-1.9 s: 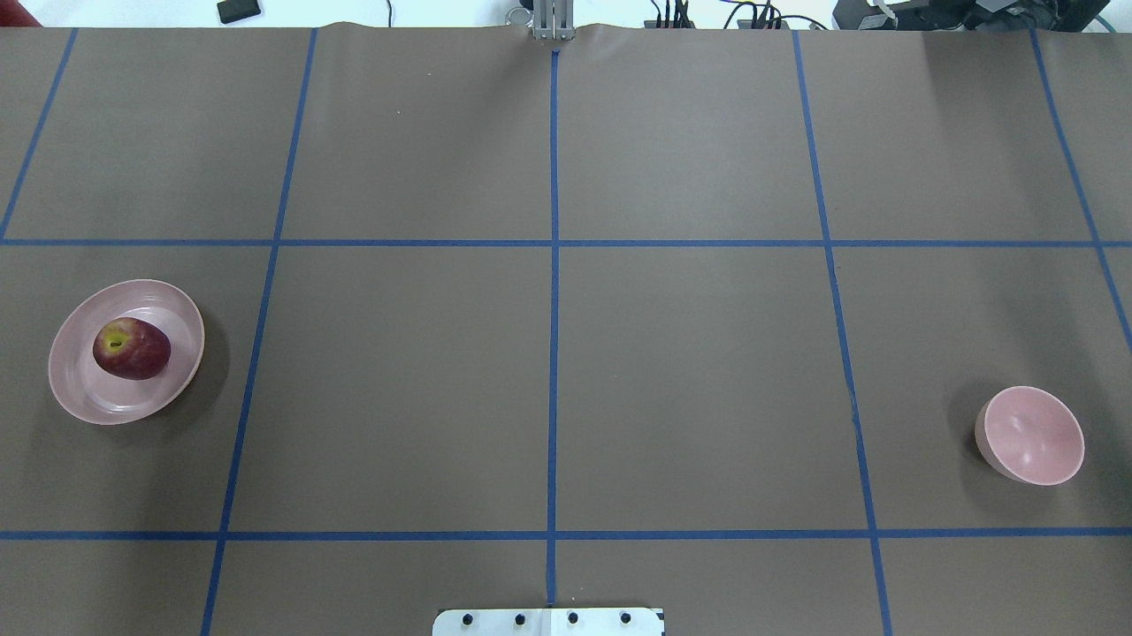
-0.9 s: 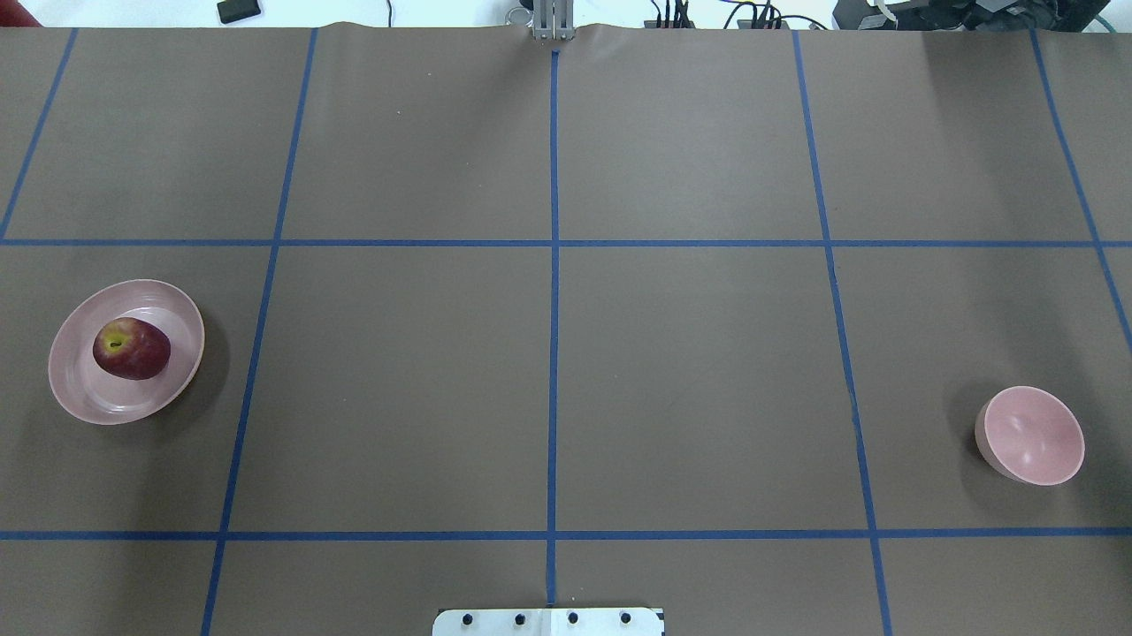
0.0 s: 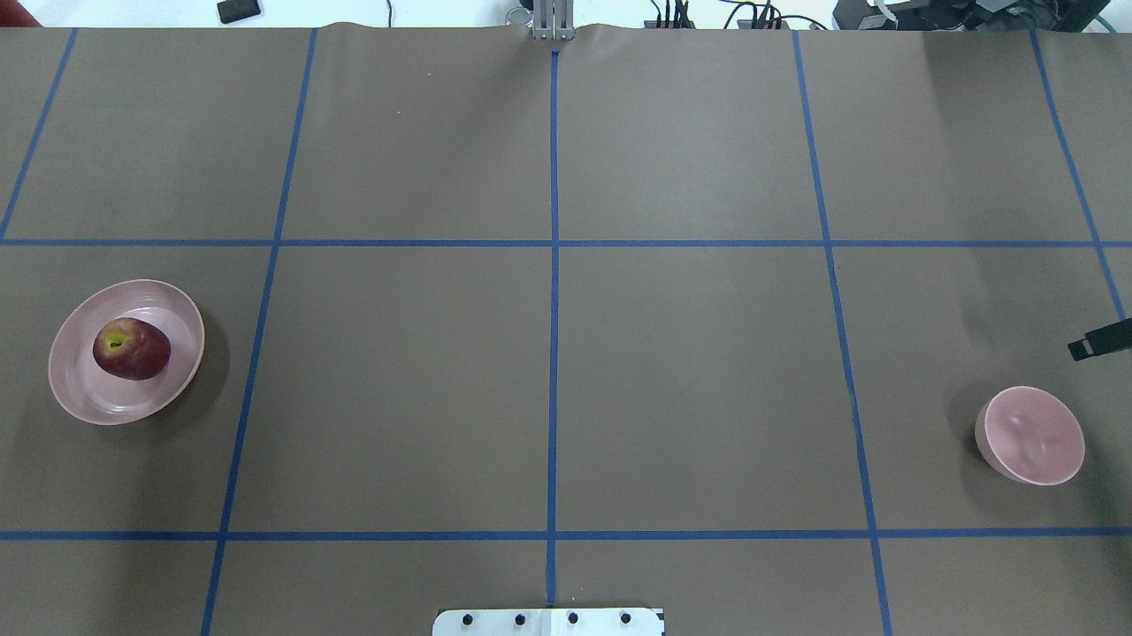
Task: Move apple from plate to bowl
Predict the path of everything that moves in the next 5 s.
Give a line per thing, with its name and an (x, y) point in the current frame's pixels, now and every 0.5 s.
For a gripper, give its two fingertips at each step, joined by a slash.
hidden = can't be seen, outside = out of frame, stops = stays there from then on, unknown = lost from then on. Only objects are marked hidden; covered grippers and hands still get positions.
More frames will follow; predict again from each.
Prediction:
small pink bowl: (1029, 435) (1029, 435) (1028, 433) (1021, 426) (981, 402) (857, 338) (723, 290) (620, 291) (573, 283) (562, 289) (558, 292)
robot's left gripper: outside outside outside outside outside outside (3, 243)/(59, 255) (83, 291)/(144, 302) (93, 319)/(153, 330) (87, 335)/(148, 348) (82, 331)/(145, 344)
robot's right gripper: (1079, 350)/outside (1035, 396)/(1090, 385) (1032, 421)/(1082, 408) (1049, 422)/(1061, 419) (1029, 403)/(1031, 403) (912, 333)/(914, 333) (755, 304)/(757, 305) (652, 307)/(655, 308) (612, 301)/(615, 302) (601, 305)/(604, 306) (597, 306)/(600, 307)

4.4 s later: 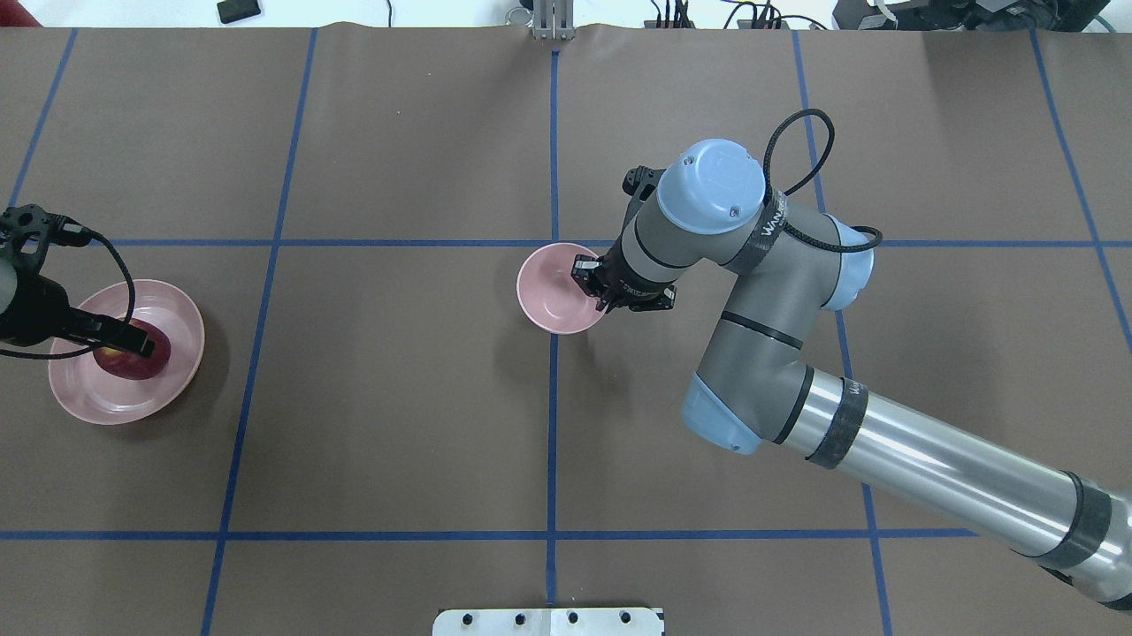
red apple: (131, 348) (131, 348) (134, 350) (137, 349) (139, 348) (169, 336) (241, 302) (450, 281) (564, 272) (560, 278) (557, 285)
robot's left gripper: (90, 334)/(151, 347) (81, 331)/(144, 344) (99, 345)/(162, 355) (102, 346)/(166, 356) (116, 340)/(177, 350) (131, 337)/(183, 346) (228, 294)/(283, 298) (436, 274)/(497, 271) (536, 268)/(593, 263) (534, 271)/(590, 269) (527, 278)/(582, 277)
robot's right gripper: (602, 304)/(605, 305) (598, 306)/(600, 307) (580, 298)/(608, 307) (614, 284)/(679, 308) (713, 292)/(780, 311) (838, 318)/(907, 325) (956, 332)/(1027, 325) (1048, 338)/(1119, 326) (1081, 345)/outside stops

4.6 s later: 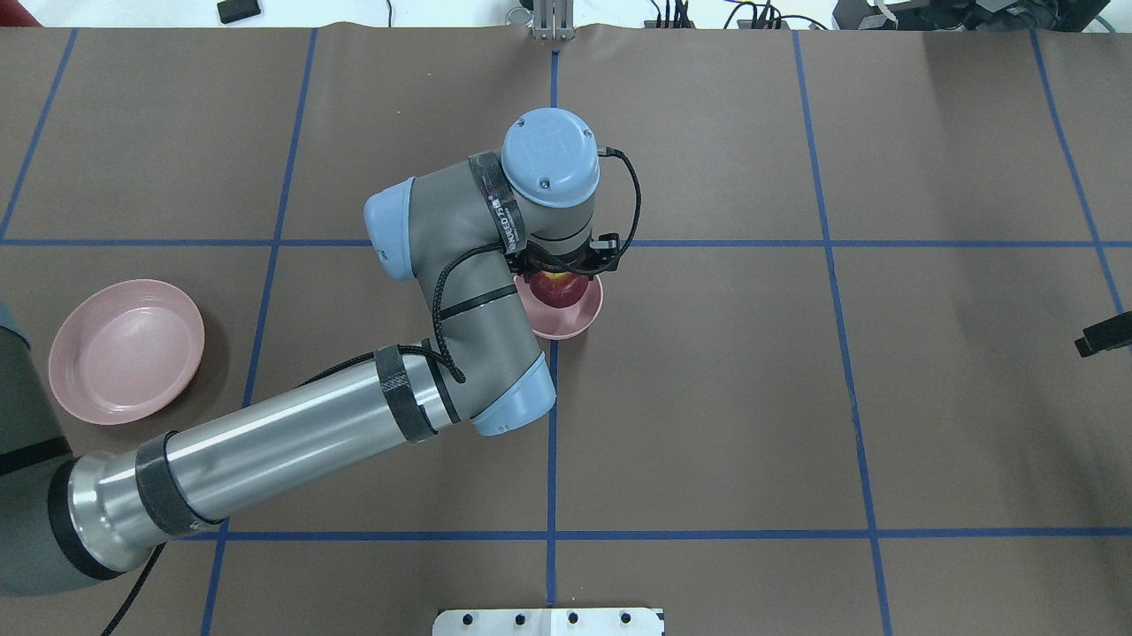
robot's left gripper: (531, 273)/(587, 271) (527, 278)/(583, 277) (522, 276)/(587, 275) (424, 293)/(494, 297) (159, 253)/(229, 280) outside outside outside outside outside outside
robot's right gripper: (1083, 348)/outside (1078, 342)/outside (1076, 340)/outside (1076, 339)/outside (1095, 323)/outside (1122, 291)/outside (1106, 271)/outside (1083, 240)/outside (1113, 213)/outside stops

